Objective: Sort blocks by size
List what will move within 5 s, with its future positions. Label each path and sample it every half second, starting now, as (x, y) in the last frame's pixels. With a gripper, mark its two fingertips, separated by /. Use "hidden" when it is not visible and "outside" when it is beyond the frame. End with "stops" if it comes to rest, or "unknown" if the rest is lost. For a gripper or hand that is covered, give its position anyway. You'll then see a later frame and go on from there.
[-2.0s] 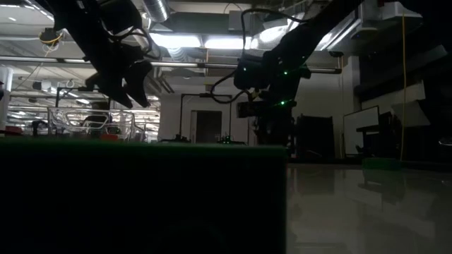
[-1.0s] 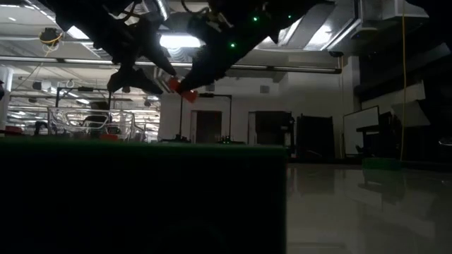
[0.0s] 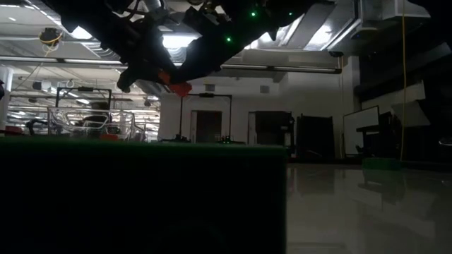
long red block: (174, 83) (138, 91) (109, 125) hidden hidden hidden hidden hidden hidden hidden hidden
robot's left gripper: (176, 85)/(179, 80) (141, 91)/(145, 88) (109, 97)/(116, 95) (126, 66)/(130, 57) (118, 77)/(127, 74) (100, 112)/(115, 113) (89, 135)/(105, 136) (86, 146)/(102, 148) (90, 149)/(100, 150) (96, 146)/(97, 146) (82, 145)/(94, 147)
robot's right gripper: (171, 77)/(176, 76) (179, 90)/(183, 86) (195, 105)/(195, 100) (222, 122)/(219, 117) (221, 121)/(218, 117) (215, 118)/(212, 113) stops

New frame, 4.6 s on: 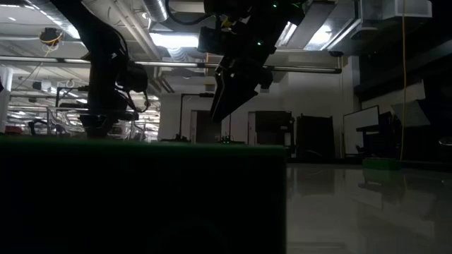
long red block: hidden hidden hidden hidden hidden (218, 54) (277, 34) hidden hidden hidden hidden
robot's left gripper: (95, 146)/(97, 146) (82, 146)/(95, 148) (79, 155)/(91, 158) (96, 147)/(105, 148) (143, 103)/(150, 96) (227, 44)/(227, 29) (284, 69)/(283, 48) outside outside outside outside
robot's right gripper: (215, 118)/(213, 113) (215, 118)/(213, 113) (215, 118)/(213, 113) (226, 88)/(224, 85) (266, 62)/(257, 64) (335, 60)/(321, 60) outside outside outside outside outside

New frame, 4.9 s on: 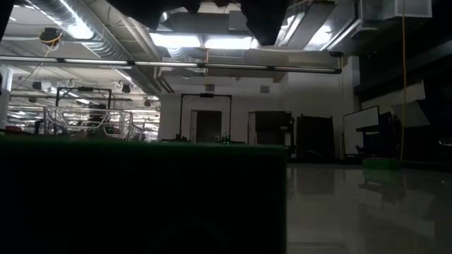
robot's left gripper: outside (264, 75)/(258, 44) (110, 116)/(102, 94) outside (108, 98)/(102, 99) (136, 91)/(136, 98) (125, 118)/(125, 121) (116, 144)/(112, 147) (112, 152)/(108, 155) (105, 151)/(103, 152) (114, 120)/(114, 120)
robot's right gripper: outside outside outside outside outside outside (397, 77)/(381, 70) (361, 89)/(349, 82) (353, 93)/(341, 86) (354, 93)/(341, 86) (342, 90)/(330, 83)

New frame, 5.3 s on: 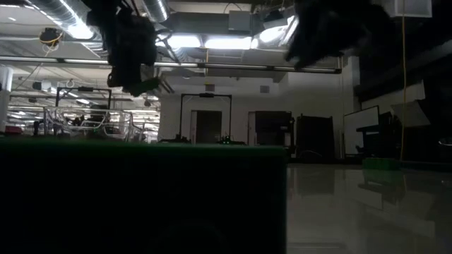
green block: (142, 87) (164, 39) (180, 8) (187, 17) (193, 34) (195, 27) (202, 25) (226, 41) (308, 62) (401, 53) hidden
robot's left gripper: (136, 95)/(137, 91) (174, 55)/(173, 45) (174, 18)/(172, 0) (187, 36)/(186, 17) (183, 55)/(183, 37) (182, 46)/(181, 27) (192, 43)/(189, 21) (197, 64)/(192, 35) (175, 89)/(168, 66) (175, 90)/(167, 67) (180, 97)/(173, 77)
robot's right gripper: (300, 70)/(291, 61) (244, 8)/outside outside outside (209, 31)/(197, 11) (220, 45)/(207, 26) (214, 42)/(203, 27) (221, 52)/(212, 42) (312, 69)/(301, 62) outside outside

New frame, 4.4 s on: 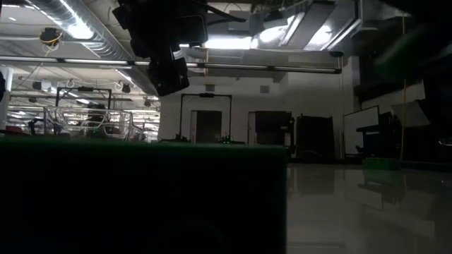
robot's left gripper: (175, 90)/(167, 67) (179, 96)/(172, 76) (180, 97)/(173, 78) (181, 97)/(173, 79) (194, 90)/(184, 73) (193, 65)/(188, 53) (148, 101)/(149, 97) (105, 116)/(111, 118) (100, 131)/(104, 135) (101, 144)/(104, 150) (99, 147)/(101, 152)
robot's right gripper: (423, 56)/(408, 56) outside outside outside outside outside (303, 2)/(297, 11) (285, 68)/(275, 74) (274, 85)/(266, 90) stops

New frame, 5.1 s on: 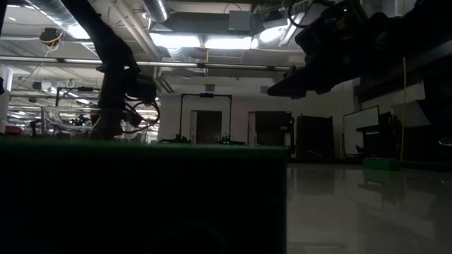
red block: hidden hidden hidden hidden hidden hidden (131, 116) (202, 83) (267, 66) (336, 43) (375, 12)
robot's left gripper: (99, 148)/(100, 153) (99, 152)/(100, 155) (101, 149)/(101, 151) (100, 145)/(101, 148) (106, 152)/(109, 156) (105, 159)/(106, 161) (133, 121)/(137, 119) (219, 63)/(220, 52) (283, 61)/(285, 46) (344, 46)/(350, 31) outside
robot's right gripper: (276, 85)/(267, 90) (277, 87)/(268, 92) (277, 86)/(268, 91) (277, 86)/(268, 91) (278, 88)/(268, 92) (280, 93)/(271, 98) (278, 88)/(269, 93) (281, 54)/(272, 59) (300, 20)/(286, 25) outside outside

